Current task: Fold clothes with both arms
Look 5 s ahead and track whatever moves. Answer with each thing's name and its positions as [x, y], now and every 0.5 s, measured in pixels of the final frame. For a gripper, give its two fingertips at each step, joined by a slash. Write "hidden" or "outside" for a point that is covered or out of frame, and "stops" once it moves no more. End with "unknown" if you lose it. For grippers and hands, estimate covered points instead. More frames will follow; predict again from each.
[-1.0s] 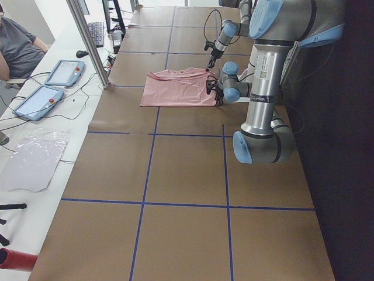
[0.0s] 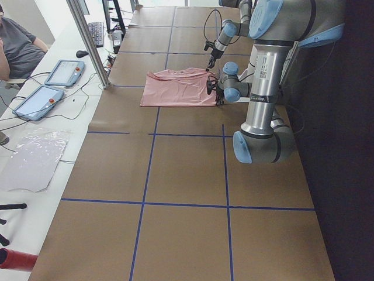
pink shirt: [179, 88] [185, 87] [190, 86] [195, 84] [191, 87] [187, 89] stops
robot's left gripper: [217, 105]/[217, 101] [217, 103]/[217, 103] [221, 94]/[221, 94] [230, 74]/[230, 74] [215, 78]/[215, 78] [191, 87]/[191, 86] [159, 101]/[161, 97] [151, 101]/[157, 92] [155, 96]/[161, 86] [145, 107]/[156, 97] [126, 150]/[142, 139]
robot's right gripper: [207, 71]/[207, 71] [207, 71]/[207, 71] [208, 66]/[208, 66] [213, 54]/[213, 54] [206, 60]/[206, 60] [187, 62]/[187, 62] [159, 72]/[161, 69] [148, 65]/[151, 57] [151, 53]/[153, 45] [158, 28]/[157, 20] [168, 6]/outside

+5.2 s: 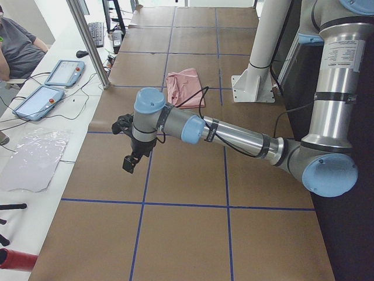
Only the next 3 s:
robot's left gripper: [130, 171]/[146, 156] [149, 204]/[160, 185] [161, 206]/[170, 186] stops
robot's right gripper: [177, 4]/outside [188, 5]/outside stops

